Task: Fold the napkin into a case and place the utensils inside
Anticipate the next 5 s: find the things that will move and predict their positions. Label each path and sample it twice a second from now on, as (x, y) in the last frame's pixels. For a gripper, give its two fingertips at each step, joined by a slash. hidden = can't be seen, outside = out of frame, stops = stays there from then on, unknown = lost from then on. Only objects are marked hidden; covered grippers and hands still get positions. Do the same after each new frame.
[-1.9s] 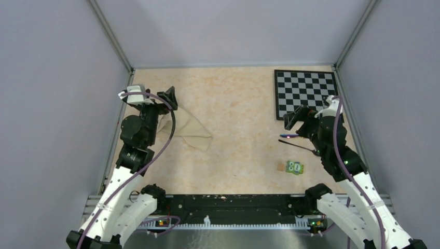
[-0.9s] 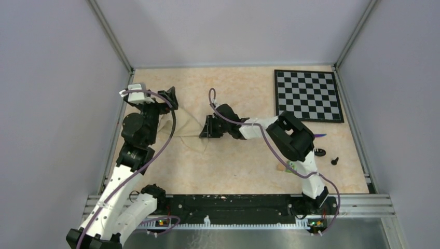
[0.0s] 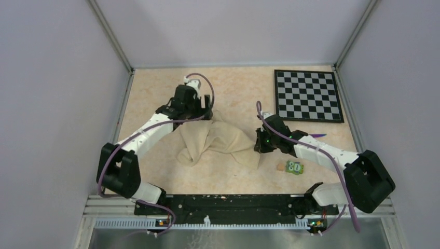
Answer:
beige cloth napkin: (218, 141) (220, 143) (214, 121) (208, 100) (205, 109) (215, 119) (219, 120) stops
robot's left gripper: (196, 114)/(212, 114) (204, 140)/(211, 140) (193, 123)/(193, 123) (154, 58)/(154, 58) (109, 61)/(109, 61) (157, 79)/(164, 78) (180, 122)/(195, 117) (198, 150)/(208, 147) (216, 133)/(226, 133) (221, 129)/(228, 132) (222, 131)/(224, 132)
robot's right gripper: (255, 149)/(255, 149) (255, 150)/(255, 150) (259, 146)/(259, 146) (270, 95)/(270, 95) (294, 93)/(294, 93) (265, 98)/(266, 98) (261, 133)/(273, 132) (259, 134)/(271, 133) (258, 135)/(269, 135) (265, 130)/(276, 132) (268, 133)/(278, 135)

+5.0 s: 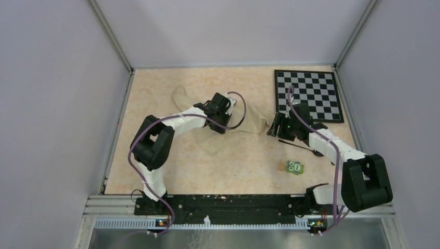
beige cloth napkin: (219, 120) (219, 120) (221, 117) (232, 117) (221, 107) (213, 129) (194, 121) (186, 117) (186, 117) (193, 121) (209, 129)
robot's left gripper: (222, 131)/(224, 132) (222, 129)/(222, 129) (221, 121)/(221, 121) (210, 99)/(210, 99) (138, 80)/(138, 80) (161, 62)/(161, 62) (148, 97)/(155, 94) (166, 105)/(181, 98) (182, 126)/(196, 120) (180, 123)/(194, 117) (184, 134)/(197, 126)
robot's right gripper: (269, 133)/(278, 136) (267, 126)/(277, 126) (274, 119)/(274, 119) (279, 113)/(279, 113) (291, 101)/(291, 101) (270, 70)/(270, 70) (260, 86)/(270, 84) (235, 106)/(244, 106) (225, 122)/(231, 122) (242, 133)/(249, 134) (257, 152)/(263, 155)

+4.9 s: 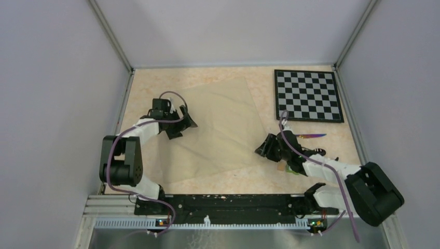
beige cloth napkin: (208, 131) (215, 120) (215, 120) (215, 120) (215, 120) (215, 120) (215, 120) (215, 120) (215, 120) (215, 120) (212, 122)
robot's left gripper: (183, 134)/(196, 126) (188, 119)/(201, 111) (176, 113)/(191, 107) (179, 130)/(193, 125) (178, 131)/(192, 126) (177, 133)/(192, 128) (167, 145)/(182, 134) (164, 164)/(171, 156) (161, 163)/(167, 155) (163, 163)/(166, 158) (161, 157)/(161, 157)
robot's right gripper: (256, 151)/(263, 153) (256, 153)/(263, 155) (254, 148)/(270, 151) (266, 162)/(278, 167) (266, 160)/(275, 165) (265, 160)/(272, 164) (267, 161)/(267, 161) (263, 159)/(263, 159) (260, 158)/(260, 158) (261, 158)/(261, 158) (262, 154)/(262, 154)

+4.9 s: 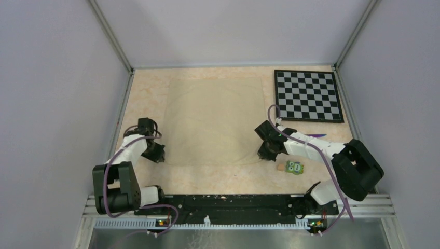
beige cloth napkin: (214, 122) (192, 124) (188, 129) (205, 132) (217, 129) (220, 125) (220, 130) (220, 132) stops
robot's left gripper: (162, 160)/(162, 160) (130, 113)/(130, 113) (83, 100)/(83, 100) (156, 87)/(156, 87) (168, 88)/(168, 88) (170, 112)/(170, 112) (170, 138)/(170, 138) (173, 154)/(173, 154) (171, 155)/(171, 155) stops
robot's right gripper: (262, 157)/(262, 157) (254, 118)/(254, 118) (270, 87)/(270, 87) (262, 92)/(262, 92) (257, 83)/(257, 83) (261, 102)/(261, 102) (267, 128)/(267, 128) (270, 140)/(270, 140) (270, 142)/(270, 142) (270, 150)/(270, 150) (270, 149)/(270, 149)

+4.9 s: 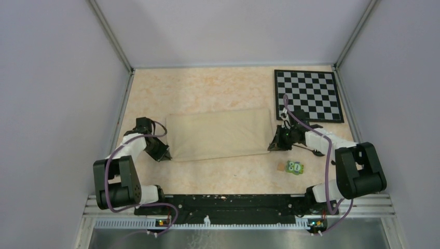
robot's left gripper: (170, 158)/(170, 158) (169, 156)/(169, 156) (164, 159)/(171, 151) (170, 148)/(182, 135) (169, 148)/(180, 135) (172, 149)/(182, 136) (176, 122)/(184, 111) (176, 119)/(184, 108) (173, 115)/(181, 103) (168, 117)/(176, 105) (187, 108)/(197, 99)
robot's right gripper: (270, 149)/(270, 149) (269, 149)/(269, 149) (269, 147)/(274, 148) (260, 139)/(267, 142) (260, 143)/(269, 146) (260, 142)/(270, 145) (249, 108)/(260, 112) (248, 104)/(258, 109) (250, 99)/(259, 104) (246, 104)/(255, 109) (236, 105)/(245, 108)

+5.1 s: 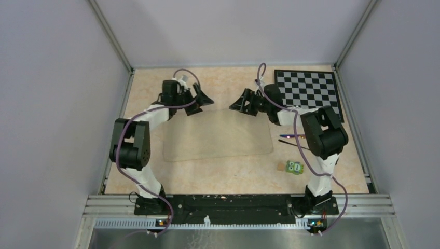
beige cloth napkin: (218, 134) (218, 134) (218, 133) (217, 132) (217, 132) (219, 133) (219, 133) (219, 133) (219, 133) (221, 133) (230, 130)
robot's left gripper: (202, 110)/(212, 102) (206, 114)/(215, 105) (210, 113)/(220, 105) (200, 112)/(211, 104) (193, 114)/(205, 107) (188, 116)/(201, 113) (186, 122)/(200, 121) stops
robot's right gripper: (231, 107)/(240, 110) (243, 105)/(250, 110) (232, 102)/(239, 107) (245, 100)/(251, 106) (248, 115)/(256, 121) (251, 128)/(264, 130) (264, 136)/(278, 136) (266, 139)/(276, 138) (266, 139)/(273, 139) (267, 137)/(267, 137) (280, 122)/(280, 122)

